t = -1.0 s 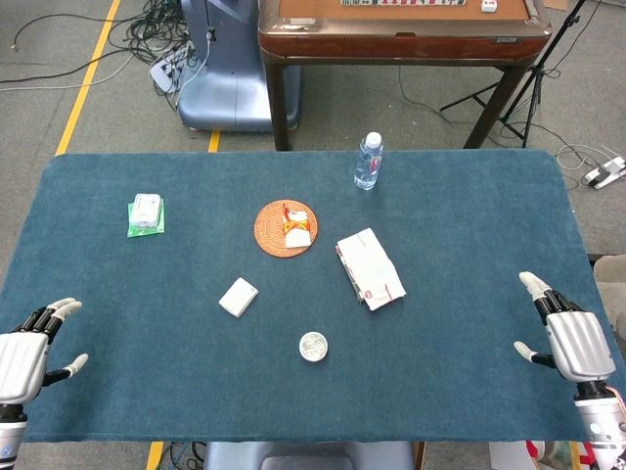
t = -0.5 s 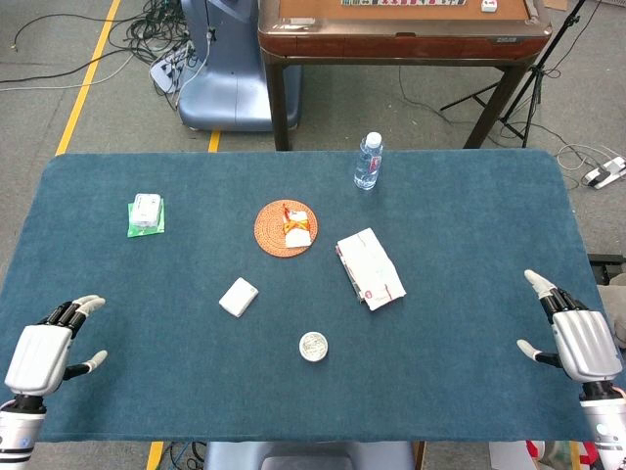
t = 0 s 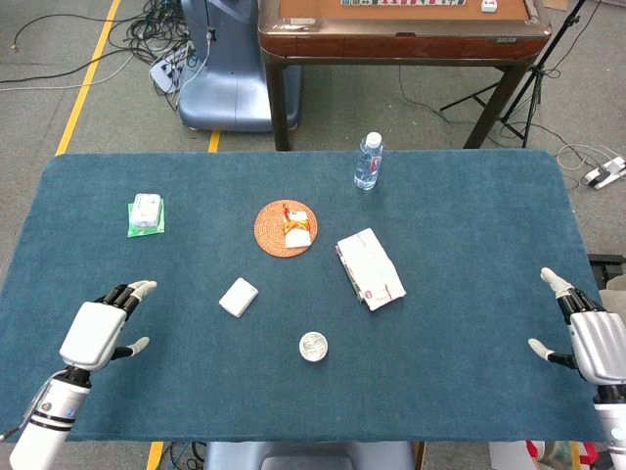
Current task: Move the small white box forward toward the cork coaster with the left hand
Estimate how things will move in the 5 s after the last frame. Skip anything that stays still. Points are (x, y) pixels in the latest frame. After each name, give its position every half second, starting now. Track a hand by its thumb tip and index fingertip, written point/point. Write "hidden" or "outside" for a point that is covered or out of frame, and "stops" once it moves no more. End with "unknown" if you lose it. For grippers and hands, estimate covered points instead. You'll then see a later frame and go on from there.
small white box: (239, 297) (239, 297) (239, 297) (239, 297) (240, 296) (243, 296) (246, 295) (247, 295) (248, 295) (258, 300) (270, 308)
left robot hand: (148, 339)/(156, 284) (183, 328)/(201, 267) (203, 318)/(221, 260) (217, 314)/(236, 257) (227, 310)/(247, 254) (233, 307)/(255, 251) (237, 302)/(258, 247) (235, 296)/(255, 240) (238, 290)/(257, 235) (251, 293)/(272, 240) (261, 301)/(285, 246)
right robot hand: (529, 341)/(542, 272) (531, 339)/(544, 271) (530, 339)/(542, 271) (531, 337)/(543, 270) (533, 335)/(545, 270) (535, 335)/(548, 270) (536, 335)/(549, 270) (538, 334)/(553, 270) (542, 333)/(556, 270) stops

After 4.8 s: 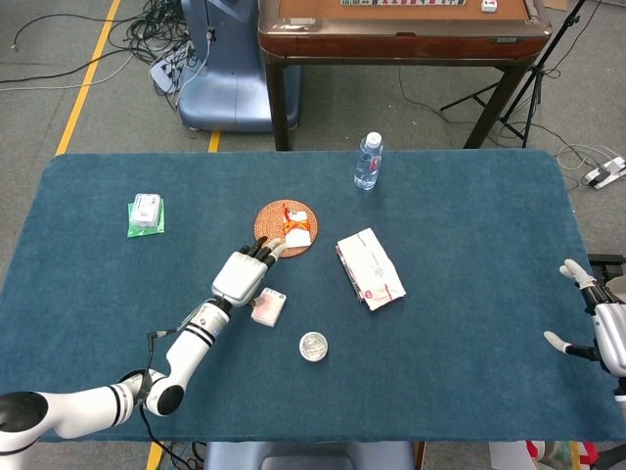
small white box: (268, 307) (273, 309) (273, 309) (273, 309) (273, 309) (284, 306) (286, 304) (291, 301) stops
left robot hand: (262, 301)/(286, 246) (260, 302)/(284, 247) (247, 315)/(274, 262) (250, 324)/(278, 272) (262, 322)/(291, 272) (279, 316)/(311, 266) (284, 315)/(317, 265) (293, 311)/(327, 260) (287, 308)/(318, 254) (217, 319)/(240, 259) (135, 358)/(143, 290)
right robot hand: (545, 333)/(560, 269) (544, 334)/(560, 269) (542, 335)/(557, 270) (543, 335)/(559, 270) (547, 334)/(563, 269) (551, 334)/(567, 269) (551, 334)/(568, 269) (554, 333)/(571, 269) (551, 334)/(568, 270) (543, 336)/(558, 272) (533, 338)/(545, 273)

